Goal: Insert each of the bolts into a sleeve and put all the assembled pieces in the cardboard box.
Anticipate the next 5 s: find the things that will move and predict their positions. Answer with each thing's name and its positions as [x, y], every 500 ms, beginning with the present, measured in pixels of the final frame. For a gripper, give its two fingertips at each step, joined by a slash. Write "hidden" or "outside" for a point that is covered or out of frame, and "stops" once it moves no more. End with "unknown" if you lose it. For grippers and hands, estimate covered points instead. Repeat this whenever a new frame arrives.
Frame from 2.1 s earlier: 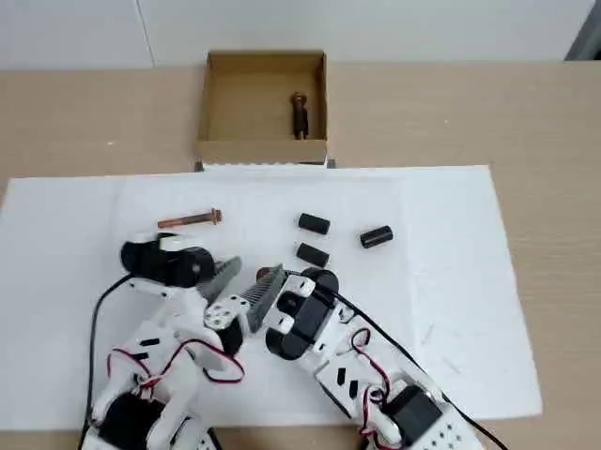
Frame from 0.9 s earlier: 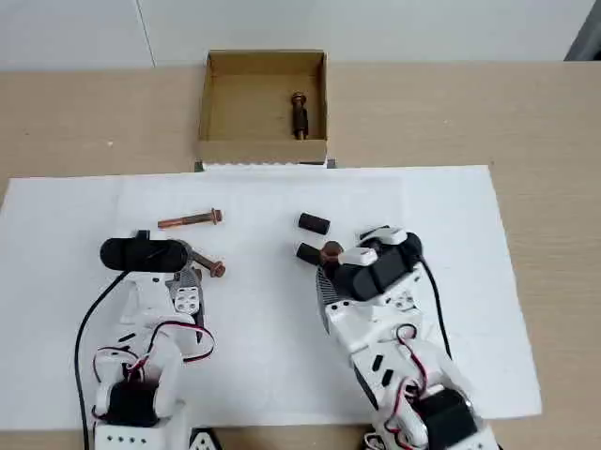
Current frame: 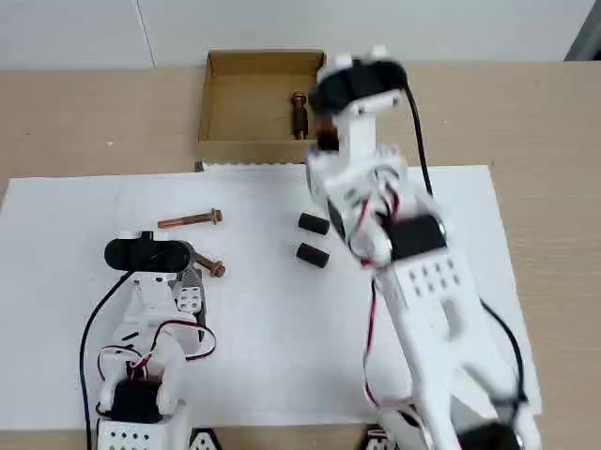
copper bolt assembled with black sleeve: [326, 137] hidden hidden [286, 110] [296, 112] [301, 112] hidden [300, 112] stops
copper bolt assembled with black sleeve: [300, 116] hidden hidden hidden hidden [313, 116] hidden [313, 116] stops
right gripper: [316, 143]/[336, 137] [285, 100]/[302, 93] [283, 100]/[299, 92] [283, 104]/[305, 95] [295, 109]/[316, 102] [305, 130]/[322, 120] [312, 174]/[324, 158] [309, 225]/[319, 204] [306, 252]/[316, 229] [306, 264]/[316, 241] [307, 265]/[316, 246]

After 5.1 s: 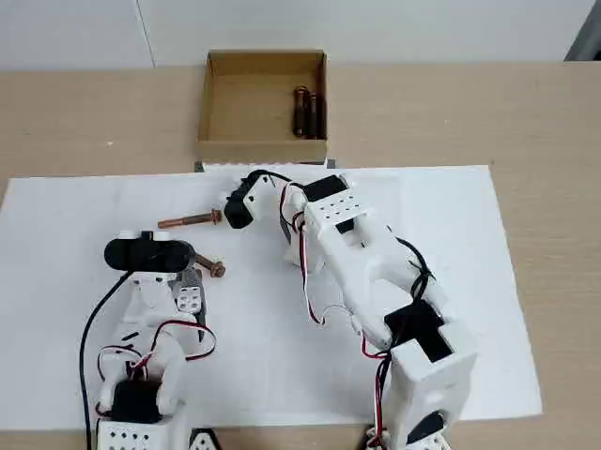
left gripper: [183, 244]/[191, 246] [183, 244]/[191, 246] [181, 243]/[189, 245] [174, 240]/[181, 243] [161, 222]/[178, 230] [172, 198]/[183, 217] [177, 201]/[187, 224] [184, 205]/[191, 229] [191, 210]/[197, 227] [200, 207]/[204, 218] [224, 184]/[230, 194]
right gripper: [307, 264]/[316, 247] [309, 261]/[316, 244] [352, 240]/[364, 227] [408, 232]/[425, 225] [448, 281]/[467, 280] [454, 293]/[473, 296] [456, 292]/[474, 295] [456, 292]/[475, 294] [456, 292]/[475, 294] [457, 291]/[475, 294] [460, 290]/[480, 292]

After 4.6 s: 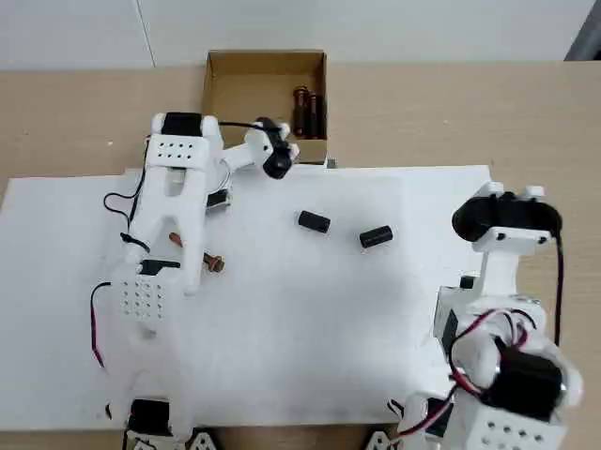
black sleeve: [467, 289] [471, 287] hidden hidden hidden hidden hidden hidden [288, 278] [289, 277] hidden
copper bolt: hidden hidden [220, 178] [218, 191] [212, 209] [215, 222] [231, 232] [247, 241] [258, 247] [269, 257] [279, 278]
left gripper: [202, 205]/[207, 216] [229, 179]/[236, 188] [221, 167]/[230, 175] [215, 176]/[228, 180] [204, 189]/[219, 191] [198, 204]/[213, 202] [213, 214]/[229, 211] [228, 224]/[244, 220] [239, 230]/[254, 226] [251, 240]/[269, 236] [268, 268]/[285, 267]
right gripper: [457, 291]/[476, 293] [461, 290]/[481, 292] [459, 285]/[479, 286] [445, 281]/[465, 280] [404, 277]/[423, 272] [338, 276]/[355, 265] [316, 278]/[333, 265] [294, 279]/[311, 265] [280, 281]/[297, 266] [281, 280]/[298, 265] [276, 284]/[293, 268]

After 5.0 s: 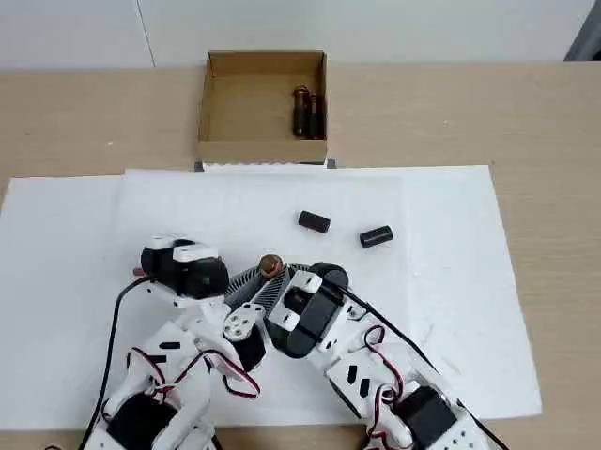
black sleeve: hidden hidden [287, 280] [290, 278] hidden [363, 243] hidden hidden hidden [254, 122] [228, 140]
copper bolt: [279, 278] [284, 278] [286, 278] [304, 272] [360, 251] [363, 239] hidden hidden hidden [256, 125] [230, 141]
left gripper: [268, 268]/[285, 267] [270, 266]/[293, 274] [261, 255]/[279, 265] [233, 241]/[241, 243] [187, 243]/[194, 246] [191, 244]/[198, 247] stops
right gripper: [276, 284]/[293, 268] [278, 282]/[295, 267] [279, 282]/[296, 267] [296, 277]/[313, 262] [349, 256]/[368, 247] [347, 235]/[367, 227] [323, 189]/[341, 180] [299, 143]/[316, 133] [279, 106]/[297, 95] [280, 110]/[302, 96] [295, 131]/[313, 117]

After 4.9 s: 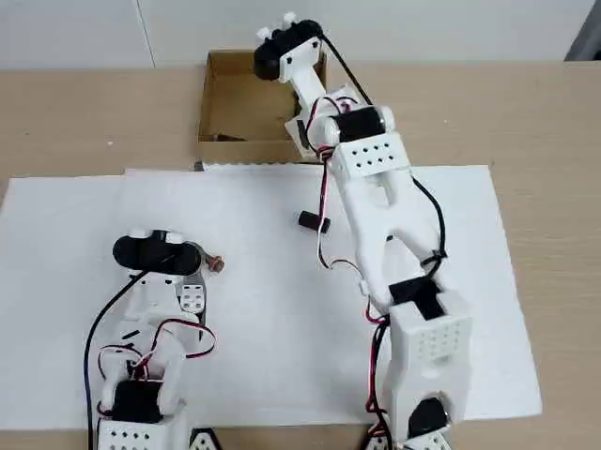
black sleeve: [314, 221] hidden hidden hidden hidden hidden hidden hidden hidden [433, 267] [433, 256]
left gripper: [193, 245]/[200, 247] [193, 245]/[200, 247] [193, 245]/[200, 247] [193, 245]/[200, 247] [193, 245]/[200, 247] [193, 245]/[200, 247] [181, 240]/[191, 244] [173, 237]/[184, 243] [165, 234]/[178, 243] [161, 243]/[173, 258] [163, 260]/[171, 281]
right gripper: [294, 122]/[313, 109] [300, 167]/[315, 149] [306, 211]/[317, 190] [308, 225]/[317, 204] [310, 231]/[317, 213] [318, 204]/[327, 188] [369, 196]/[384, 187] [390, 228]/[407, 222] [410, 261]/[430, 257] [423, 274]/[443, 272] [423, 263]/[444, 260]

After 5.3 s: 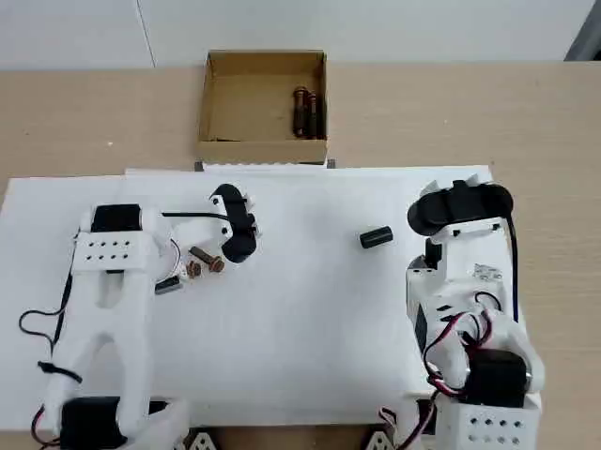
black sleeve: [434, 253] [434, 252] [433, 252] [433, 252] [434, 253] [440, 255] [427, 255] hidden [313, 258] [284, 277] [282, 286]
copper bolt: [168, 271] [168, 271] [168, 270] [167, 258] [168, 231] [177, 217] hidden [184, 234] [197, 243] [240, 239] [265, 252]
left gripper: [166, 260]/[171, 283] [171, 260]/[175, 280] [174, 262]/[177, 277] [174, 251]/[177, 262] [175, 222]/[179, 231] [179, 205]/[190, 212] [183, 206]/[195, 211] [179, 217]/[193, 218] [182, 225]/[197, 223] [224, 224]/[240, 220] [250, 233]/[267, 231]
right gripper: [424, 260]/[444, 257] [424, 259]/[444, 256] [423, 259]/[443, 256] [423, 259]/[443, 256] [424, 258]/[444, 255] [428, 252]/[450, 253] [416, 255]/[437, 254] [369, 254]/[389, 249] [314, 263]/[333, 254] [276, 284]/[293, 270] [273, 291]/[290, 277]

